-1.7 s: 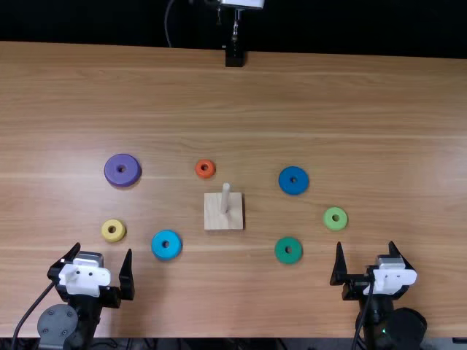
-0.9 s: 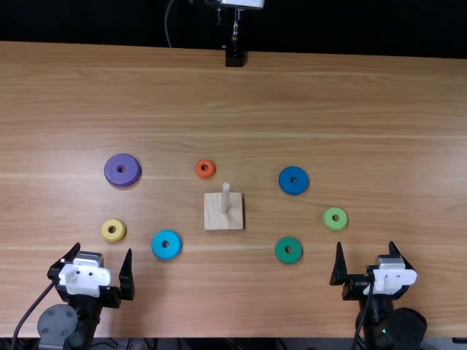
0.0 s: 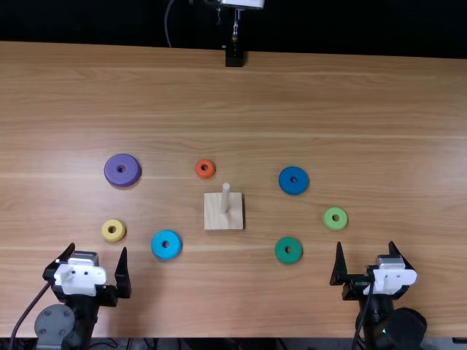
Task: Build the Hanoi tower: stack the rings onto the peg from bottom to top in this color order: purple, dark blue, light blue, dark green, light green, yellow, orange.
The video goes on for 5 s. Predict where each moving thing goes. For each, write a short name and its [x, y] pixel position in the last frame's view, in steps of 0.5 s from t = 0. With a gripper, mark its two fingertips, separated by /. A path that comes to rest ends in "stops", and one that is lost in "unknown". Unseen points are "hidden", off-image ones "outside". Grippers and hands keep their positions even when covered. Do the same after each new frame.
robot's left gripper: [76, 248]/[124, 251] [61, 235]/[115, 240] [61, 201]/[117, 206] [54, 200]/[112, 204] [55, 202]/[114, 206] [66, 198]/[121, 203] [67, 175]/[117, 175] [80, 162]/[125, 163] [93, 170]/[136, 172] [101, 175]/[142, 178] [105, 167]/[146, 170]

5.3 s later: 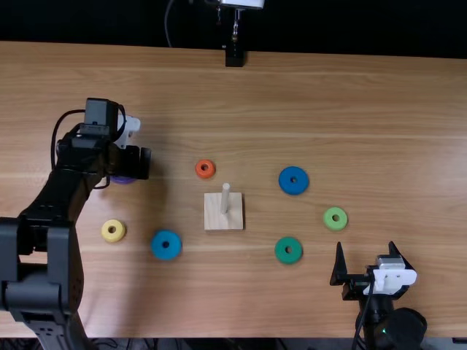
purple ring: [123, 168] [123, 168] [123, 168] [121, 168] [120, 168] hidden [155, 180] [173, 190] hidden hidden hidden
robot's left gripper: [102, 164]/[143, 166] [99, 166]/[139, 170] [99, 165]/[140, 170] [100, 165]/[140, 170] [103, 166]/[137, 171] [106, 162]/[143, 171] [133, 177]/[172, 189] [148, 192]/[188, 206] [178, 184]/[217, 200] [195, 176]/[234, 192] [202, 175]/[240, 190]

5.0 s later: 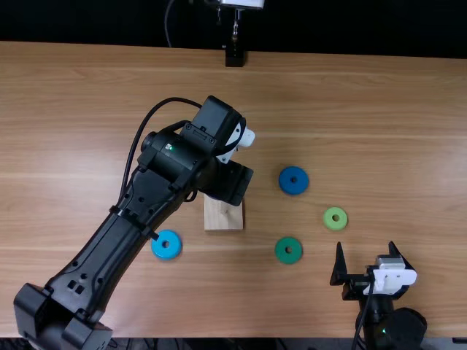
robot's left gripper: [202, 175]/[240, 190] [211, 175]/[249, 191] [210, 175]/[249, 191] [205, 181]/[244, 197] [203, 185]/[241, 201] [204, 184]/[242, 200] [204, 184]/[242, 200] [205, 178]/[244, 193] [205, 178]/[244, 193] [206, 178]/[244, 194] [204, 184]/[242, 199]

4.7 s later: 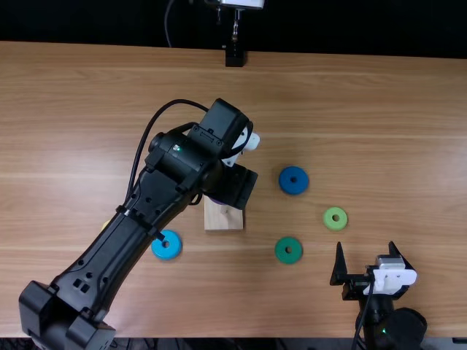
purple ring: [225, 187] [225, 198] [223, 211] stops
robot's left gripper: [205, 179]/[244, 194] [203, 184]/[243, 200] [199, 181]/[242, 198] [173, 123]/[223, 135] [85, 133]/[140, 133] [53, 198]/[106, 191] [48, 235]/[100, 227] [65, 252]/[112, 245] [77, 245]/[123, 245] [77, 252]/[124, 251] [77, 252]/[124, 251]

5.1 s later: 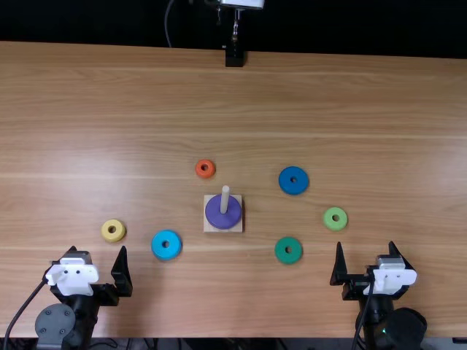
robot's right gripper: [339, 240]/[388, 238] [339, 240]/[388, 238] [339, 241]/[389, 239] [347, 230]/[403, 224] [322, 186]/[377, 172] [285, 155]/[332, 139] [272, 159]/[315, 149] [266, 166]/[306, 156] [267, 171]/[306, 163] [267, 173]/[306, 165] [269, 178]/[307, 169]

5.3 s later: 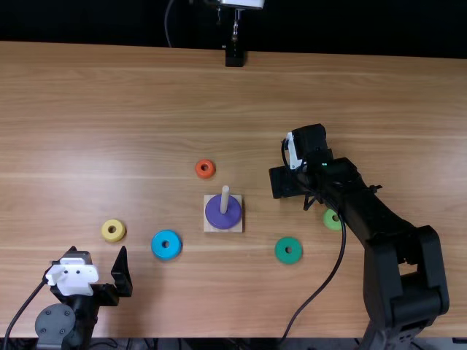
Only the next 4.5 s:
dark blue ring: hidden hidden hidden hidden [249, 181] [247, 177] [238, 182] [232, 183] [227, 184] [226, 185]
robot's right gripper: [271, 177]/[305, 170] [274, 176]/[302, 170] [278, 172]/[309, 163] [258, 190]/[288, 175] [231, 189]/[262, 170] [228, 185]/[259, 165] [217, 192]/[247, 170] [209, 194]/[239, 172] [206, 193]/[236, 173] [205, 194]/[235, 174]

